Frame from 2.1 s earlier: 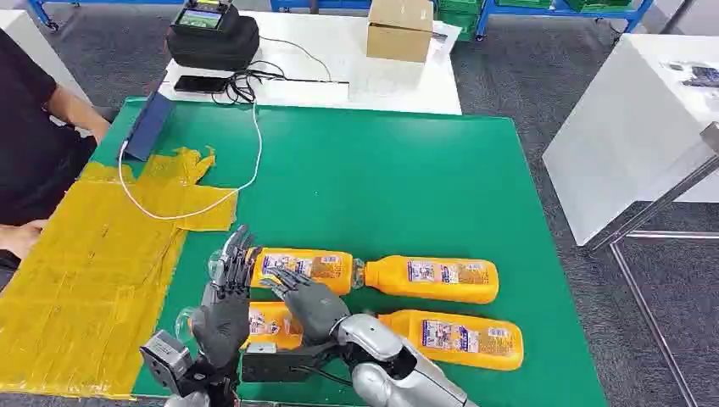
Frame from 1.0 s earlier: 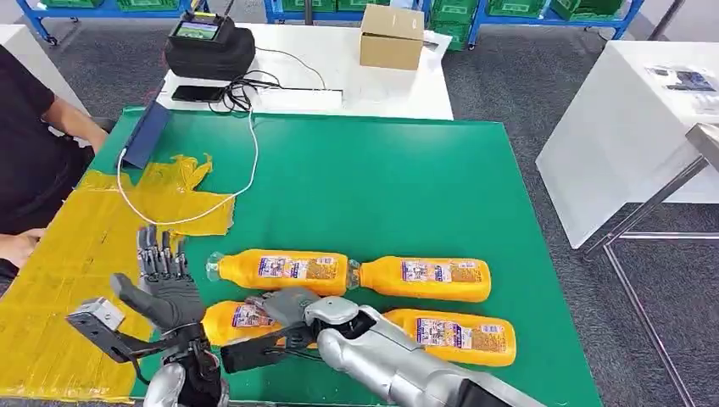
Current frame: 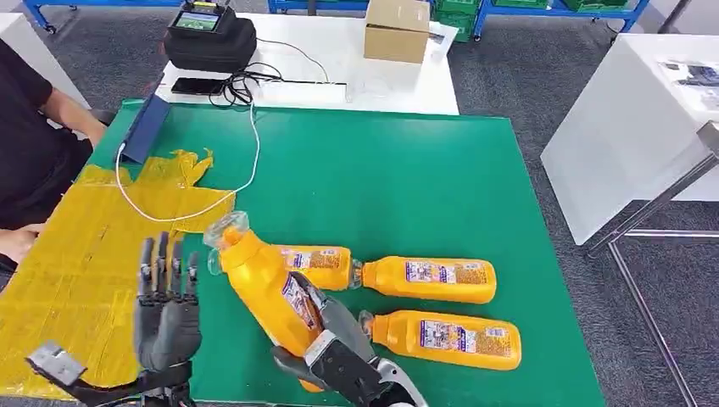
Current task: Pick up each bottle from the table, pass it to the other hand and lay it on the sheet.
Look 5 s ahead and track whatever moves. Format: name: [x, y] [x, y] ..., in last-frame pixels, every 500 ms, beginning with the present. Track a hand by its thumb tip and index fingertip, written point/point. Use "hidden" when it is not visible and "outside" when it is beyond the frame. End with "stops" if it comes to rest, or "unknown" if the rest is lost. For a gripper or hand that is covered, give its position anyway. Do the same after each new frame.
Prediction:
orange detergent bottle: [273, 296] [242, 315] [238, 313] [238, 315] [203, 285] [163, 255] [136, 241] [139, 241] [149, 243] [160, 246] [105, 244]
orange detergent bottle: [283, 268] [283, 271] [284, 269] [284, 269] [284, 269] [284, 269] [284, 269] [285, 268] [286, 268] [286, 268] [307, 227]
orange detergent bottle: [428, 278] [428, 278] [428, 278] [428, 278] [428, 278] [428, 278] [428, 278] [435, 278] [445, 278] [454, 279] [454, 279]
left robot hand: [171, 306]/[147, 239] [245, 329]/[228, 234] [249, 328]/[229, 234] [251, 332]/[240, 257] [225, 301]/[195, 240] [193, 270]/[162, 214] [169, 255]/[158, 202] [183, 238]/[182, 184] [207, 220]/[214, 164] [230, 202]/[245, 145] [188, 218]/[197, 153]
right robot hand: [275, 352]/[291, 273] [257, 374]/[259, 291] [254, 370]/[255, 286] [253, 371]/[255, 286] [260, 375]/[262, 282] [274, 358]/[272, 267] [291, 330]/[282, 248] [297, 315]/[292, 244] [300, 304]/[301, 244] [303, 292]/[310, 244] [314, 270]/[335, 222]
human hand on the left: [45, 225]/[39, 238] [45, 225]/[39, 238] [45, 225]/[39, 238] [45, 225]/[39, 238] [46, 223]/[37, 238] [46, 222]/[37, 237] [47, 223]/[40, 237] [66, 220]/[58, 237] [90, 216]/[80, 237] [113, 212]/[102, 237] [97, 207]/[84, 241]

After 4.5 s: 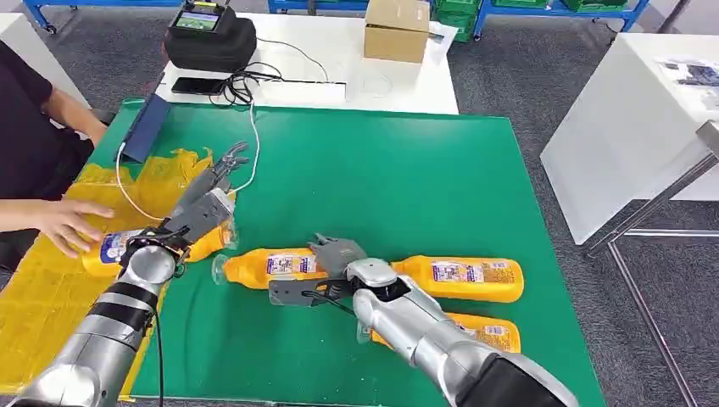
orange detergent bottle: [160, 246] [105, 244] [49, 242] hidden hidden [146, 88] [216, 72] stops
orange detergent bottle: [286, 268] [307, 227] [328, 186] [285, 192] [210, 211] [234, 268] [400, 218] [355, 226] [288, 251] [244, 259] [219, 258]
left robot hand: [230, 202]/[245, 145] [188, 218]/[197, 153] [146, 234]/[149, 162] [164, 242]/[166, 173] [198, 256]/[189, 183] [206, 268]/[213, 169] [195, 290]/[188, 206] [199, 281]/[191, 195] [210, 272]/[207, 186] [225, 280]/[228, 190] [234, 288]/[235, 206]
right robot hand: [303, 292]/[310, 244] [314, 270]/[335, 222] [325, 247]/[359, 200] [286, 262]/[321, 203] [225, 295]/[254, 219] [225, 329]/[270, 270] [322, 278]/[393, 242] [329, 290]/[374, 239] [313, 311]/[325, 248] [289, 318]/[288, 251] [267, 318]/[266, 251]
human hand on the left: [113, 212]/[102, 237] [97, 207]/[84, 241] [81, 202]/[65, 245] outside outside [78, 20]/[127, 46] [193, 21]/[217, 44] [130, 31]/[156, 46] [75, 81]/[95, 87] [97, 132]/[106, 136] [93, 134]/[103, 138]
human hand on the right: [98, 139]/[104, 145] [99, 139]/[106, 144] [100, 138]/[107, 144] [100, 138]/[106, 144] [99, 138]/[106, 144] [100, 137]/[108, 142] [101, 136]/[109, 141] [101, 135]/[109, 140] [94, 135]/[108, 138] [84, 137]/[102, 140] [81, 141]/[95, 150]

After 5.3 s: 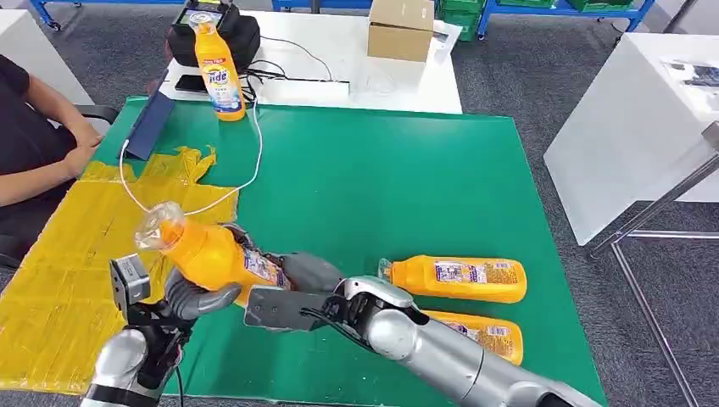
orange detergent bottle: [217, 260] [228, 259] [148, 265] [119, 301] [126, 293] [133, 284] [140, 275] [105, 281] [68, 266] [32, 219] [28, 128]
orange detergent bottle: [444, 338] [444, 338] [444, 338] [444, 338] [444, 338] [444, 338] [444, 338] [437, 334] [414, 322] [366, 301] [311, 293]
left robot hand: [238, 289]/[234, 226] [250, 284]/[234, 223] [180, 290]/[180, 235] [154, 323]/[164, 273] [182, 311]/[182, 251] [211, 299]/[201, 230] [239, 287]/[219, 208] [254, 275]/[236, 194] [258, 281]/[247, 193] [246, 311]/[248, 211] [242, 334]/[249, 226]
right robot hand: [264, 318]/[263, 254] [261, 320]/[256, 247] [362, 344]/[365, 255] [434, 382]/[429, 289] [440, 379]/[439, 296] [447, 376]/[449, 303] [454, 372]/[458, 310] [445, 362]/[451, 308] [422, 354]/[430, 301] [375, 347]/[390, 285] [330, 352]/[340, 280]
human hand on the left: [90, 139]/[101, 142] [89, 142]/[99, 144] [88, 143]/[98, 145] [37, 127]/[67, 129] [54, 147]/[81, 152] [71, 167]/[94, 174] [88, 187]/[107, 197] [97, 229]/[117, 243] [103, 254]/[122, 271] outside outside
human hand on the right: [81, 144]/[92, 155] [81, 145]/[91, 157] [81, 145]/[91, 157] [80, 146]/[89, 161] [81, 147]/[89, 162] [82, 148]/[89, 162] [83, 150]/[90, 163] [77, 159]/[84, 172] [73, 163]/[80, 176] [74, 159]/[82, 172] [76, 152]/[85, 165]

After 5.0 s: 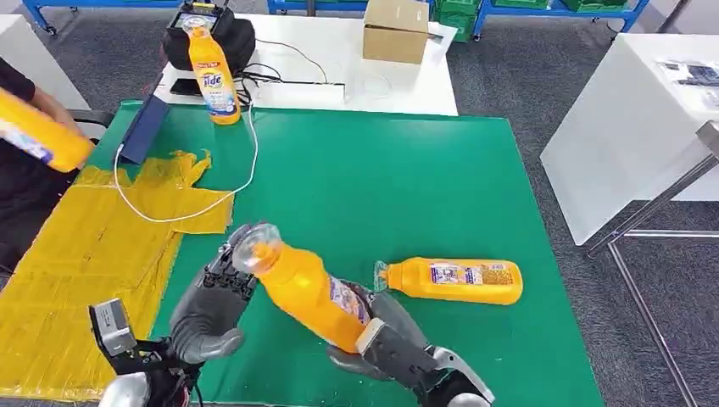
orange detergent bottle: [28, 128] [193, 88] [207, 89] stops
orange detergent bottle: [311, 293] [259, 305] [256, 304] [255, 306] [267, 311] [226, 295] [185, 278] [153, 264] [161, 264] [164, 266] [158, 268]
orange detergent bottle: [454, 279] [454, 279] [454, 279] [454, 279] [454, 279] [454, 279] [454, 279] [454, 278] [454, 277] [452, 268] [429, 239]
left robot hand: [242, 334]/[249, 226] [250, 320]/[254, 209] [267, 335]/[276, 226] [267, 340]/[264, 263] [284, 340]/[270, 268] [257, 316]/[245, 248] [230, 292]/[220, 227] [213, 271]/[205, 208] [237, 262]/[229, 191] [255, 256]/[246, 185] [239, 267]/[242, 199]
right robot hand: [330, 352]/[340, 280] [290, 362]/[290, 291] [292, 355]/[285, 289] [288, 356]/[288, 292] [294, 365]/[283, 286] [354, 351]/[347, 279] [413, 336]/[411, 273] [461, 321]/[462, 266] [461, 307]/[463, 257] [457, 292]/[466, 250] [428, 276]/[454, 235]
human hand on the left: outside [198, 70]/[211, 81] [193, 81]/[218, 85] [58, 114]/[66, 124] [45, 223]/[39, 236] [45, 224]/[39, 237] [44, 226]/[39, 239] [46, 225]/[42, 237] [56, 214]/[61, 227] [118, 209]/[120, 228] [208, 214]/[192, 239]
human hand on the right: [76, 152]/[85, 165] [76, 151]/[84, 163] [76, 150]/[84, 162] [76, 150]/[85, 162] [99, 133]/[112, 130] [100, 129]/[113, 128] [102, 125]/[114, 126] [104, 122]/[115, 123] [106, 122]/[118, 121] stops

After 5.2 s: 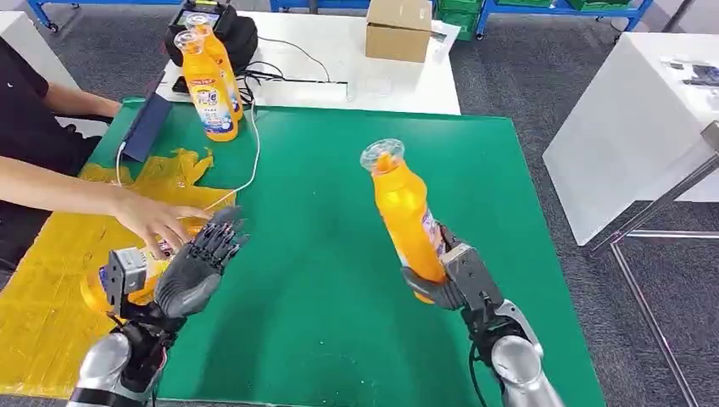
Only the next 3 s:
orange detergent bottle: [154, 268] [97, 262] [28, 256] [83, 204] [139, 151] [187, 109] [203, 107]
orange detergent bottle: [410, 221] [289, 248] [247, 255] [226, 248] [204, 242] [181, 238] [154, 246]
left robot hand: [217, 278]/[234, 208] [262, 310]/[266, 219] [275, 301]/[281, 211] [252, 286]/[256, 209] [230, 271]/[230, 207] [209, 261]/[206, 207] [198, 273]/[183, 212]
right robot hand: [404, 271]/[437, 224] [304, 312]/[325, 243] [268, 322]/[285, 247] [285, 326]/[301, 245] [301, 331]/[317, 242] [316, 335]/[332, 239] [325, 333]/[340, 238]
human hand on the left: [212, 215]/[191, 242] [147, 244]/[132, 263] [51, 232]/[62, 254] [92, 178]/[106, 196] [133, 124]/[150, 138] [171, 84]/[190, 95] [195, 101]/[213, 113]

